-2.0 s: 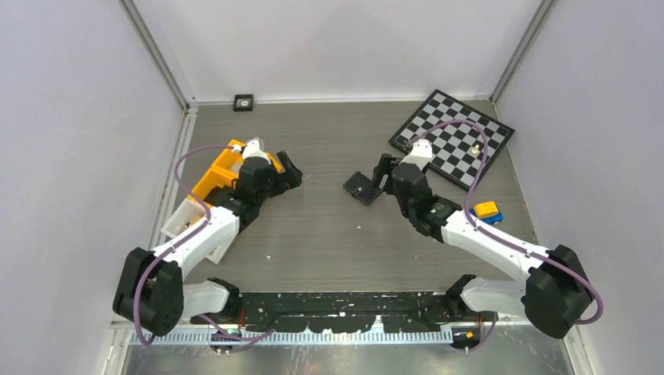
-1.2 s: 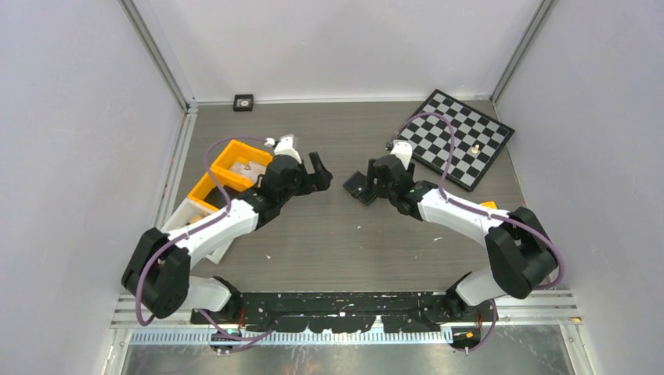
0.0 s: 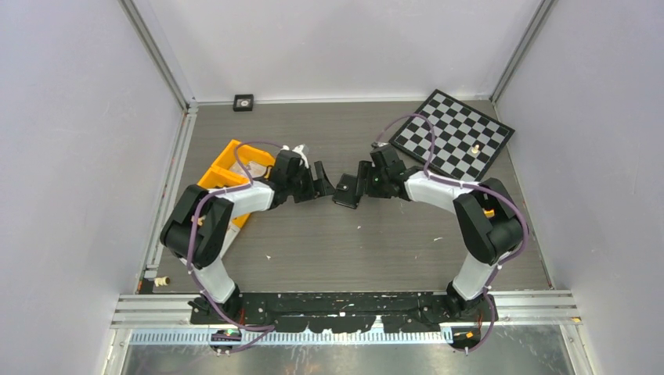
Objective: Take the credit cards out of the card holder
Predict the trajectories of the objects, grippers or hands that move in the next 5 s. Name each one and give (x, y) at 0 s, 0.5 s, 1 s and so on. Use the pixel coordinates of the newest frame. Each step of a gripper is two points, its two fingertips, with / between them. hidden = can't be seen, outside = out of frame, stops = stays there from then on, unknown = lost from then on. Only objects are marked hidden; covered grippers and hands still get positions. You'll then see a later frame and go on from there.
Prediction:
black card holder: (348, 191) (347, 192) (347, 193) (344, 195) (342, 195) (341, 196) (343, 198) stops
robot's left gripper: (316, 196)/(335, 191) (336, 193)/(347, 192) (324, 196)/(339, 195) (327, 196)/(344, 199) (332, 194)/(338, 195) (324, 194)/(328, 194) (309, 197)/(320, 195) (330, 197)/(344, 198) (327, 196)/(328, 196) (325, 197)/(344, 199) (319, 192)/(339, 194)
robot's right gripper: (356, 192)/(372, 193) (356, 189)/(360, 190) (358, 192)/(358, 192) (353, 192)/(353, 192) (354, 192)/(354, 192) (353, 191)/(353, 191) (354, 194)/(354, 194) (354, 194)/(354, 194) (356, 194)/(357, 194) (356, 195)/(358, 195) (351, 197)/(352, 197)

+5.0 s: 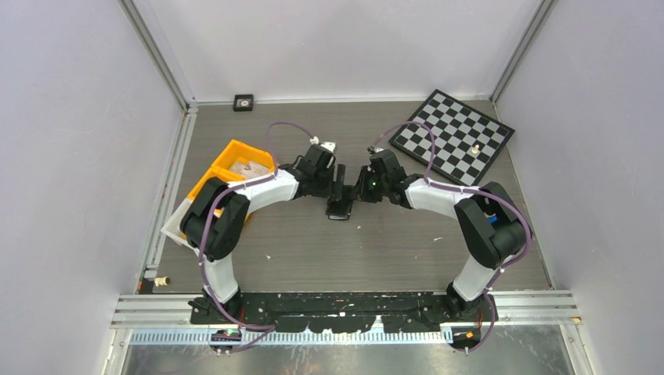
robot's left gripper: (320, 191)/(341, 194) (317, 195)/(325, 195) (322, 199)/(328, 198) (329, 201)/(330, 201) (332, 190)/(333, 190) (324, 192)/(325, 191) (311, 194)/(312, 193) (309, 195)/(312, 195) (319, 199)/(331, 194) (308, 193)/(327, 187) (324, 198)/(346, 197)

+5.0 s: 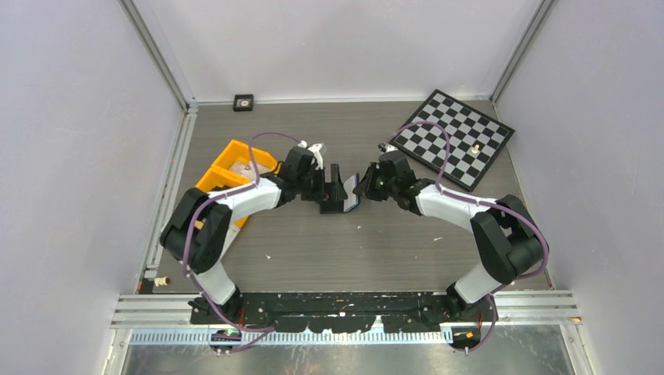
robot's left gripper: (325, 197)/(347, 196) (329, 204)/(350, 205) (335, 204)/(336, 204) (332, 202)/(341, 200) (331, 202)/(349, 198) (338, 202)/(349, 200) (339, 202)/(346, 200) (335, 202)/(347, 198) (332, 201)/(344, 197) (331, 199)/(342, 196) (326, 202)/(342, 197)

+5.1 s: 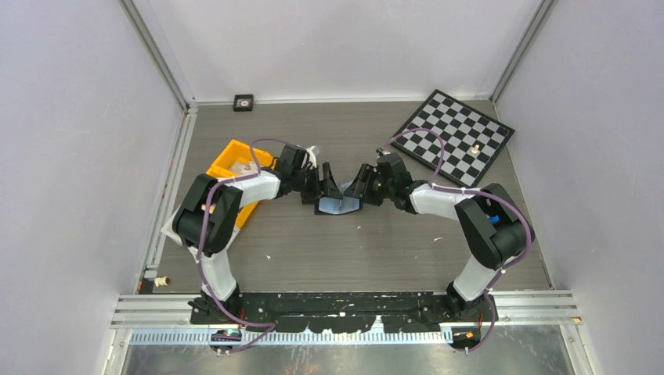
black card holder: (338, 199) (337, 199) (337, 198) (336, 198) (338, 193) (338, 188) (339, 181) (340, 180) stops
dark credit card: hidden hidden hidden (343, 196) (344, 190) (343, 186) (344, 179) (346, 178) stops
robot's left gripper: (326, 202)/(342, 197) (327, 202)/(343, 196) (331, 203)/(346, 197) (307, 199)/(325, 192) (330, 193)/(336, 189) (334, 191)/(339, 186) (338, 182)/(339, 181) (338, 180)/(338, 180) (330, 179)/(330, 178) (334, 186)/(336, 183) (306, 170)/(322, 168)
robot's right gripper: (345, 194)/(357, 198) (341, 188)/(355, 195) (342, 194)/(349, 198) (345, 196)/(347, 197) (346, 191)/(348, 192) (344, 187)/(345, 188) (345, 178)/(347, 179) (348, 175)/(349, 176) stops

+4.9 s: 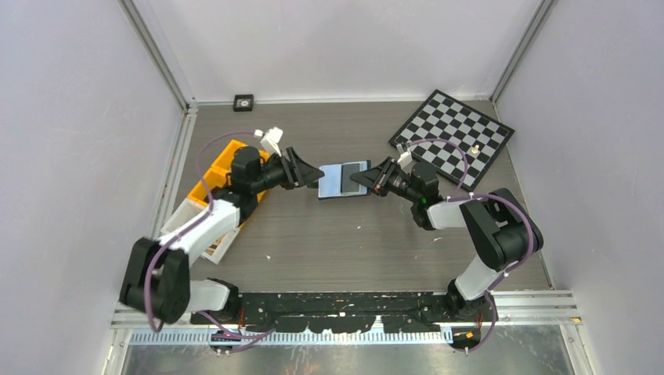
robot's left gripper: (315, 175)/(323, 173) (304, 181)/(314, 177) (330, 188)/(335, 186) (336, 187)/(340, 185) (341, 180)/(342, 180) (339, 180)/(339, 180) stops

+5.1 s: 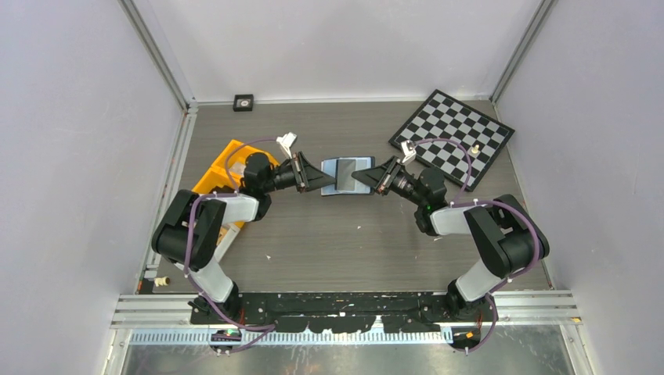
dark credit card: (345, 175) (345, 175) (345, 175) (344, 175) (339, 175) (334, 175) (331, 175) (307, 170) (264, 177) (240, 200) (239, 202)
robot's left gripper: (334, 181)/(335, 179) (339, 181)/(339, 181) (338, 180)/(338, 179) (335, 177)/(335, 177) (329, 177)/(330, 176) (325, 176)/(326, 176) (330, 179)/(330, 179) (301, 171)/(301, 171) (251, 178)/(252, 178) (233, 199)/(233, 198) (228, 194)/(229, 192)

